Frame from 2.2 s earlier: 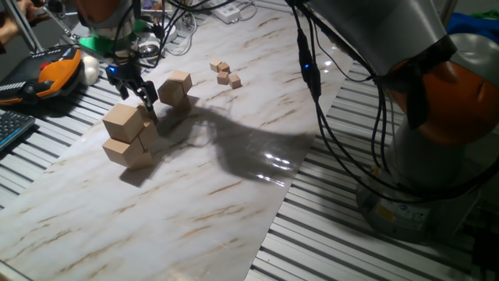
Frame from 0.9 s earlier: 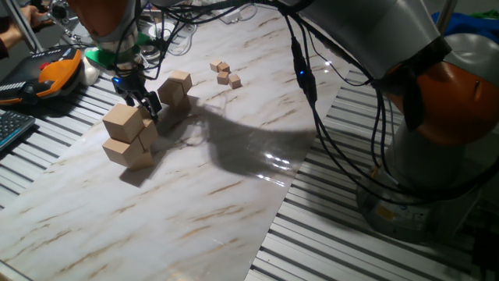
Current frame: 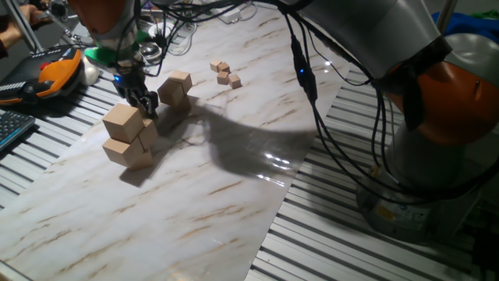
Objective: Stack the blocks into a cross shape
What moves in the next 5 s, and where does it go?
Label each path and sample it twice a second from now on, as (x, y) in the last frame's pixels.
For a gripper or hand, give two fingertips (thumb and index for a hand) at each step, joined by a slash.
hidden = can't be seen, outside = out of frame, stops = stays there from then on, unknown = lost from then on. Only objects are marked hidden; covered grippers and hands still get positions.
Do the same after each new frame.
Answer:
medium wooden cube: (146, 116) (139, 104) (145, 89) (152, 75) (161, 69) (167, 69) (169, 72) stops
human hand: (36, 23)/(44, 15) (23, 13)/(30, 6) (24, 11)/(31, 4) (25, 10)/(31, 3) (27, 9)/(34, 2) stops
gripper: (137, 108)/(149, 115) (132, 97)/(145, 103) (133, 78)/(148, 82) (143, 67)/(158, 71) (156, 63)/(171, 66) (162, 65)/(176, 69) (163, 67)/(178, 71) stops

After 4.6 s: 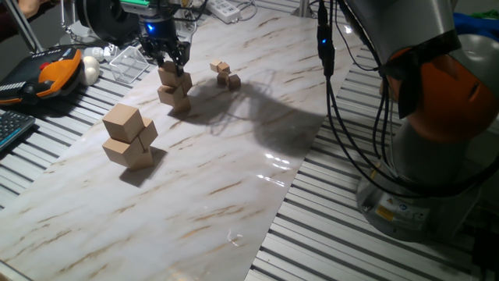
gripper: (164, 70)/(179, 73) (164, 69)/(178, 73) (164, 69)/(178, 73) (164, 69)/(178, 73) (164, 70)/(178, 74) (163, 70)/(179, 74) (157, 65)/(183, 71) (147, 55)/(175, 60) (147, 55)/(167, 57) (156, 53)/(164, 53) (159, 52)/(159, 52)

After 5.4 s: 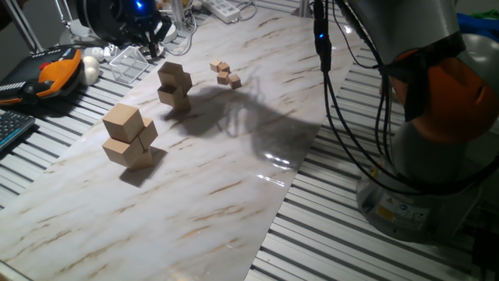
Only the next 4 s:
human hand: outside outside outside outside (26, 12)/(31, 5) (35, 14)/(41, 7) (38, 14)/(45, 7) stops
gripper: (154, 54)/(154, 54) (153, 54)/(153, 54) (153, 54)/(153, 54) (152, 54)/(152, 54) (160, 57)/(160, 57) (179, 64)/(179, 64) (197, 67)/(197, 67) (202, 70)/(202, 70) (202, 70)/(202, 70)

